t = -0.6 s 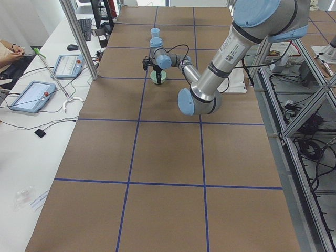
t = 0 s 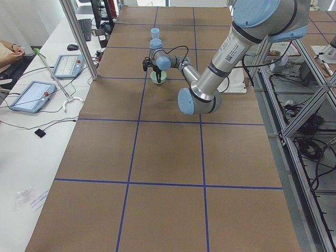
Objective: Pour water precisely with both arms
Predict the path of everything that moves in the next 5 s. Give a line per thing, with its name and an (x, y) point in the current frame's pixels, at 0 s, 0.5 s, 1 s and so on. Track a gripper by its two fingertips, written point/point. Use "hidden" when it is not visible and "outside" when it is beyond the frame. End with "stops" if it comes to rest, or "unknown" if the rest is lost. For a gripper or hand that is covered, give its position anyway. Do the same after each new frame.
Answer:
pale green bowl: (158, 77) (153, 80) (149, 82) (147, 94) (148, 113) (154, 131) (159, 141) (160, 145) stops
robot's left gripper: (159, 84)/(159, 82) (156, 81)/(156, 81) (150, 83)/(150, 82) (144, 101)/(144, 101) (145, 123)/(145, 123) (155, 141)/(155, 140) (159, 149)/(159, 148) (157, 153)/(158, 147) (147, 156)/(150, 141) (135, 162)/(141, 145) (129, 175)/(137, 157)

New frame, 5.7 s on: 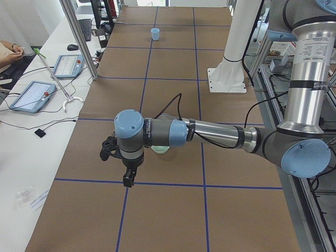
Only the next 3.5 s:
robot's left gripper: (132, 185)/(139, 165) (135, 186)/(141, 166) (132, 183)/(140, 163) (134, 185)/(142, 165) (136, 186)/(144, 167) (139, 188)/(146, 169) stops

